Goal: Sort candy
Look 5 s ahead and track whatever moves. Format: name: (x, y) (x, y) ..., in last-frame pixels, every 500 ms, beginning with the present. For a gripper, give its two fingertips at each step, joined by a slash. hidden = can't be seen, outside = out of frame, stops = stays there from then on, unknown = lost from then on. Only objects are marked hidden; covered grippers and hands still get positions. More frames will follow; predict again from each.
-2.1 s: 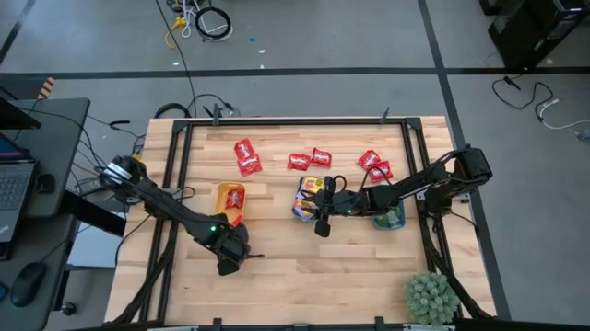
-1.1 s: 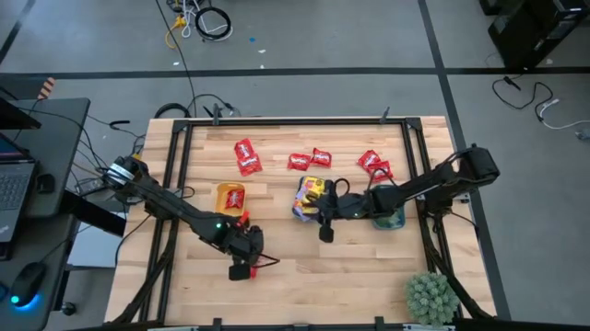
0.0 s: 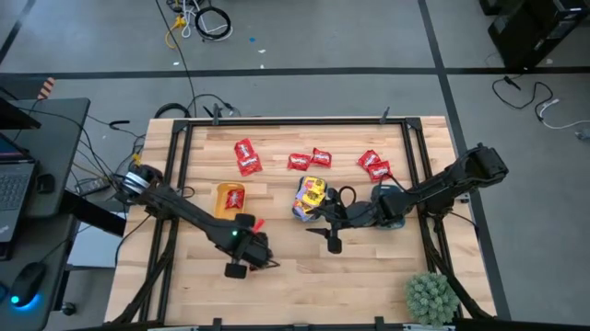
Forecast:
robot's left gripper: (246, 246)/(246, 247) (237, 203)/(237, 203) (226, 208)/(226, 208) (229, 207)/(230, 210) (229, 205)/(230, 214) (227, 212)/(227, 215) (231, 202)/(232, 217) (225, 198)/(225, 208) (230, 202)/(230, 202) (244, 199)/(244, 199) (267, 202)/(267, 202)
robot's right gripper: (306, 230)/(307, 215) (312, 218)/(313, 203) (316, 203)/(319, 189) (316, 202)/(320, 187) (316, 202)/(320, 187) (316, 202)/(320, 187) (316, 204)/(320, 187) (316, 203)/(320, 188) (317, 197)/(318, 193) (329, 181)/(331, 177) (357, 167)/(364, 160)

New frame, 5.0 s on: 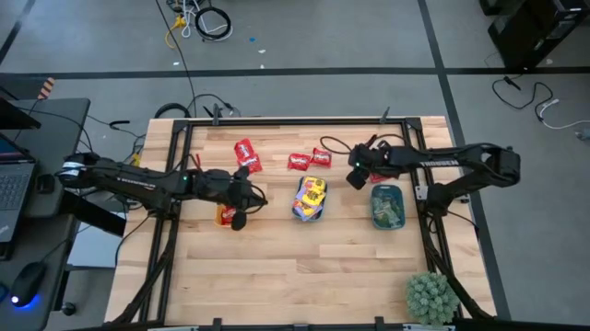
red candy packet: hidden hidden hidden hidden hidden hidden (317, 222) (316, 223) (311, 198) (276, 189) (238, 196)
robot's left gripper: (267, 202)/(267, 202) (270, 203)/(270, 203) (266, 199)/(266, 199) (260, 190)/(259, 191) (276, 195)/(275, 198) (301, 202)/(295, 215) (310, 207)/(304, 219) (304, 218)/(304, 218) (303, 196)/(303, 196) (272, 190)/(272, 190) (236, 192)/(236, 192)
robot's right gripper: (357, 167)/(364, 160) (361, 169)/(368, 162) (360, 161)/(360, 160) (329, 167)/(329, 167) (314, 202)/(314, 202) (318, 221)/(318, 221) (319, 224)/(319, 224) (318, 222)/(318, 221) (320, 198)/(321, 186) stops

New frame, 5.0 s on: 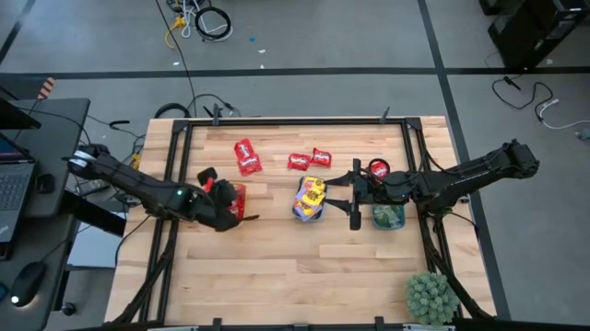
red candy packet: (250, 165) (250, 165) (250, 165) (250, 165) (250, 165) (250, 165) (250, 165) (251, 164) (253, 161) (251, 166) (238, 194)
robot's left gripper: (236, 192)/(236, 192) (230, 194)/(230, 194) (238, 199)/(240, 208) (236, 201)/(236, 202) (248, 199)/(248, 199) (248, 167)/(248, 167) (250, 163)/(253, 167) (249, 163)/(252, 170) (253, 163)/(254, 163) (253, 162)/(253, 162) (233, 199)/(233, 199)

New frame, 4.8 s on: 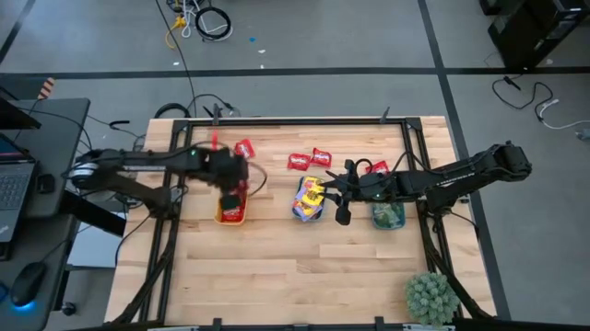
red candy packet: (239, 186) (236, 206) stops
red candy packet: (244, 150) (244, 150) (244, 150) (244, 150) (244, 150) (244, 150) (244, 150) (245, 150) (249, 150) (246, 149) (239, 166)
robot's left gripper: (238, 181)/(238, 181) (233, 212)/(233, 212) (231, 210)/(231, 214) (226, 208)/(226, 209) (236, 192)/(236, 193) (237, 150)/(237, 150) (238, 144)/(240, 147) (233, 140)/(238, 145) (238, 147)/(241, 151) (239, 139)/(239, 139) (231, 151)/(231, 151)

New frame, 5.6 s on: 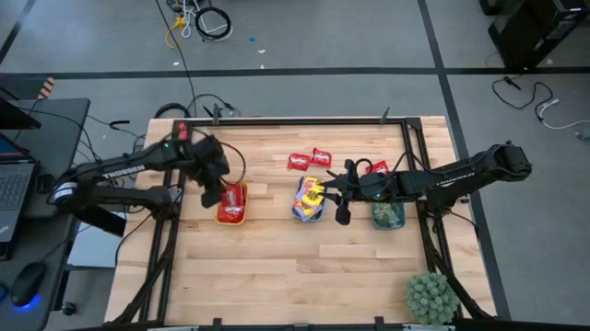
red candy packet: (230, 188) (232, 191) (234, 193) (235, 196) (234, 198) stops
red candy packet: (378, 172) (378, 172) (378, 172) (378, 172) (378, 172) (378, 172) (378, 172) hidden hidden (323, 204) (323, 215)
robot's left gripper: (225, 190)/(225, 190) (224, 187)/(225, 187) (224, 188)/(226, 194) (229, 187)/(230, 189) (237, 190)/(237, 190) (256, 185)/(256, 185) (262, 189)/(262, 190) (263, 191)/(263, 191) (276, 188)/(276, 189) (291, 193)/(290, 200) (314, 200)/(310, 213)
robot's right gripper: (318, 193)/(320, 186) (318, 193)/(320, 186) (318, 193)/(320, 185) (320, 192)/(322, 184) (323, 193)/(325, 185) (356, 176)/(363, 169) (368, 175)/(377, 168) (370, 171)/(371, 169) (336, 176)/(336, 175) (321, 208)/(321, 207) (324, 221)/(324, 220)

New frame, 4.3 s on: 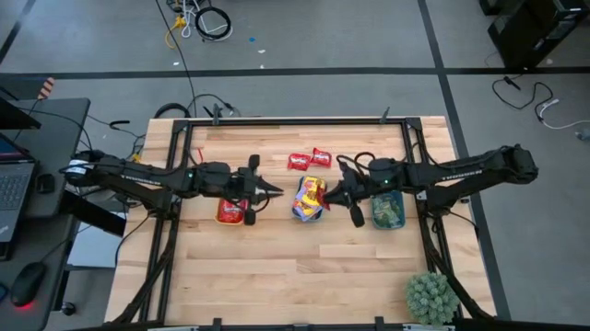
red candy packet: (323, 198) (323, 212) (324, 219) (326, 225) (302, 215) (272, 201) (248, 197) (234, 206) stops
robot's left gripper: (282, 190)/(282, 193) (304, 191)/(303, 203) (323, 209)/(317, 221) (322, 220)/(315, 230) (324, 214)/(324, 214) (286, 196)/(286, 196) (238, 193)/(238, 193) (228, 209)/(229, 212) (231, 207)/(232, 215) (230, 206)/(230, 206) (251, 204)/(251, 204)
robot's right gripper: (321, 200)/(321, 199) (322, 215)/(322, 214) (327, 227)/(327, 226) (327, 227)/(327, 226) (326, 220)/(324, 217) (332, 198)/(332, 185) (327, 202)/(327, 189) (326, 202)/(326, 190) (327, 202)/(327, 190) (326, 187)/(327, 181) (324, 160)/(330, 154)

